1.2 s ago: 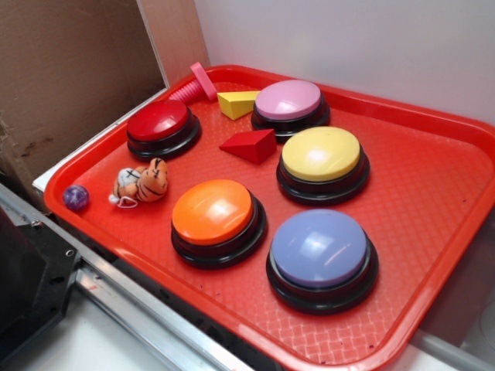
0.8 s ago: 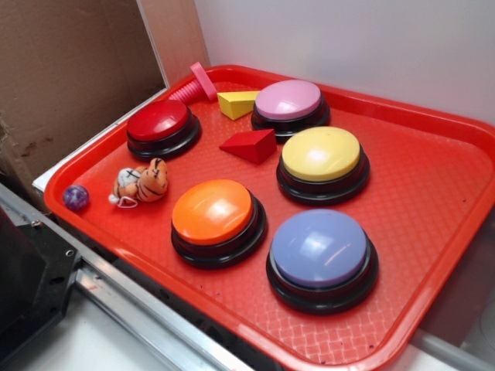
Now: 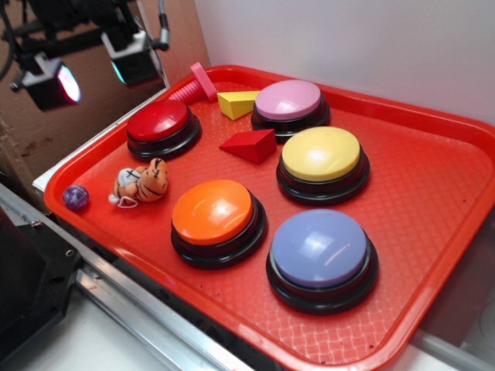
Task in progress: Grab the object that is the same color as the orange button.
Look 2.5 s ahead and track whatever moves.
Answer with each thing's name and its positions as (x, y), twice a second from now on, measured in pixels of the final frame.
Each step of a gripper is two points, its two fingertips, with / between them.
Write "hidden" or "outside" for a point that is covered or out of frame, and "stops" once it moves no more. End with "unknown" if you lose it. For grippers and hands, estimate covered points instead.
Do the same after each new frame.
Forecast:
orange plush tiger: (141, 183) (141, 183) (145, 182) (148, 181) (150, 151) (151, 121)
robot's right gripper: (78, 100)/(144, 79) (133, 171)/(188, 145) (142, 197)/(192, 172) (146, 193)/(177, 176) (147, 179)/(173, 170) (151, 112)/(179, 111)

